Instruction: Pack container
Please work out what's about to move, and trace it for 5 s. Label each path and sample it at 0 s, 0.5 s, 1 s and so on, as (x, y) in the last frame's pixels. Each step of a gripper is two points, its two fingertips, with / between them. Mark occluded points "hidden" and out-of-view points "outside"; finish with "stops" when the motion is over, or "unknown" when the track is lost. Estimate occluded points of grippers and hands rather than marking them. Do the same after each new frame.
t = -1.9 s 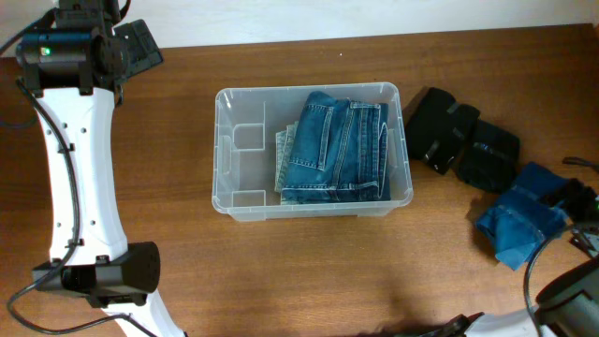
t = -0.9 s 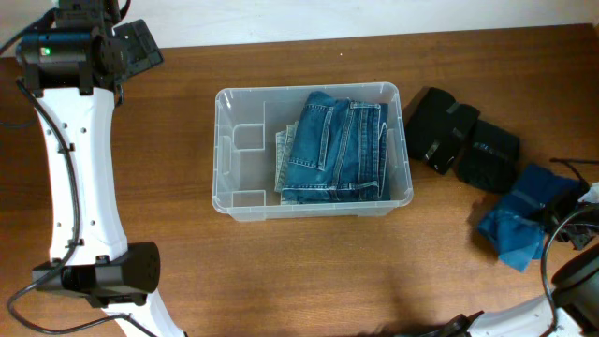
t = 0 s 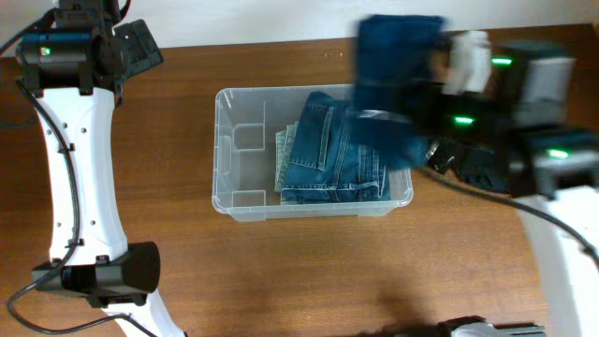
taped blue garment bundle: (395, 90) (267, 115) (253, 142) (258, 155) (261, 162) stops
robot's right gripper: (383, 94)/(387, 94) (269, 118)/(272, 118) (253, 141)/(256, 141) (239, 145)/(275, 149) (241, 152)/(278, 147) (256, 165)/(273, 160) (265, 185)/(280, 180) (296, 130)/(318, 125) (505, 103)/(533, 115) (515, 135)/(543, 150) (488, 162)/(514, 177)

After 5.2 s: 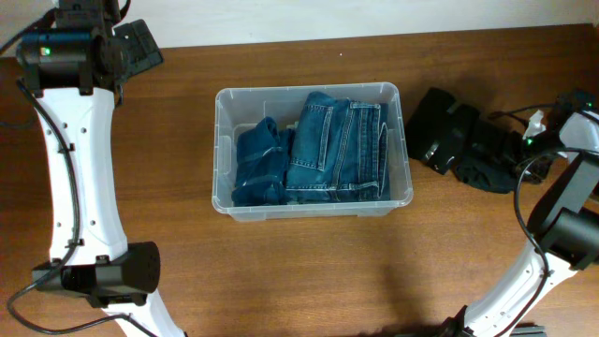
small black garment bundle: (488, 156) (489, 166) (409, 149) (330, 131) (251, 114) (253, 117) (255, 120) stops
robot's right gripper: (486, 163)/(506, 176) (492, 172)/(497, 176) (495, 108)/(502, 111) (315, 87)/(321, 86) (254, 121)/(260, 120) (251, 127)/(272, 126) (257, 122)/(285, 120) (249, 106)/(254, 103) (250, 112)/(254, 110) (257, 129)/(262, 126) (255, 123)/(259, 120)

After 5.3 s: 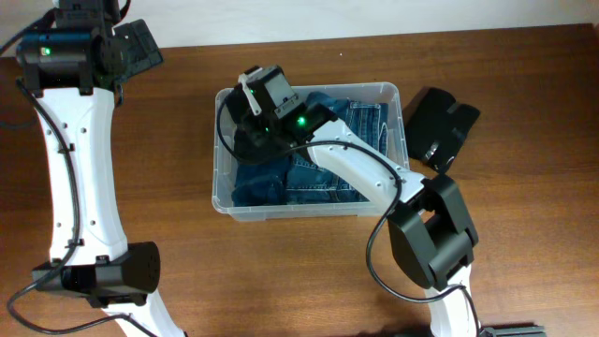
black garment bundle with white logo: (441, 130) (441, 130) (441, 130) (441, 130) (441, 130) (441, 130) (441, 130) (440, 130) (438, 130) (399, 118) (360, 105)
robot's right gripper: (250, 115)/(255, 112) (241, 92)/(246, 89) (255, 118)/(258, 116) (286, 84)/(292, 82) (465, 77)/(490, 83) (472, 109)/(494, 126) (452, 128)/(472, 144) (438, 137)/(456, 150) (445, 144)/(445, 144) (483, 101)/(483, 101) (423, 98)/(423, 98)

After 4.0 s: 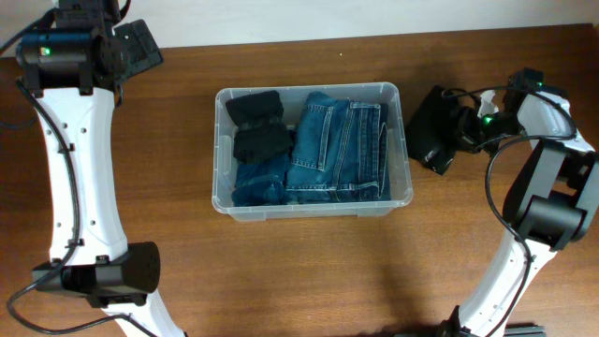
black garment bundle with white logo: (438, 130) (399, 118) (360, 105) (322, 111) (283, 144) (267, 159) (273, 161) (277, 161) (273, 160) (268, 163) (268, 164)
robot's right gripper: (445, 144)/(445, 144) (483, 101)/(483, 101) (423, 98)/(423, 98) (303, 128)/(304, 128) (266, 157)/(267, 157) (274, 168)/(275, 168) (291, 164)/(326, 151) (296, 139)/(296, 139) (273, 159)/(273, 159) (276, 174)/(276, 174) (268, 173)/(273, 170)

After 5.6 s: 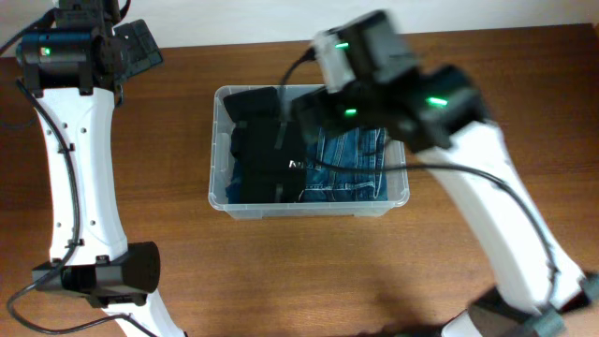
robot's left gripper: (89, 74)/(143, 50) (89, 74)/(143, 50) (89, 74)/(143, 50) (89, 74)/(143, 50) (89, 74)/(143, 50) (89, 74)/(143, 50) (89, 74)/(143, 50) (89, 74)/(143, 50) (89, 74)/(143, 50) (83, 72)/(139, 47) (8, 166)/(85, 127)
robot's right gripper: (300, 113)/(349, 91) (319, 107)/(372, 84) (322, 66)/(381, 42) (463, 176)/(537, 146) (464, 220)/(527, 211) (428, 188)/(479, 185) (418, 196)/(465, 196) (411, 201)/(457, 199) stops

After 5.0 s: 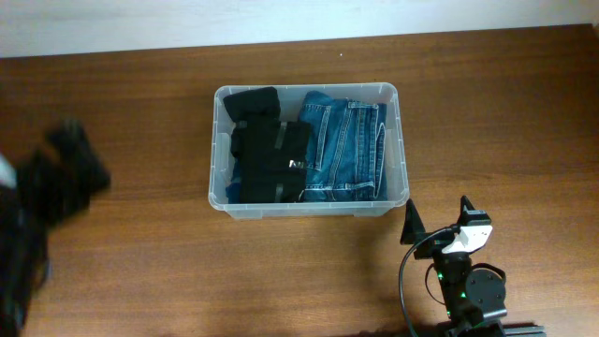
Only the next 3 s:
robot's left gripper: (8, 166)/(85, 127) (75, 293)/(138, 263) (132, 230)/(179, 211) (140, 218)/(187, 207) (145, 213)/(197, 211) (152, 217)/(204, 218) (151, 217)/(204, 218)

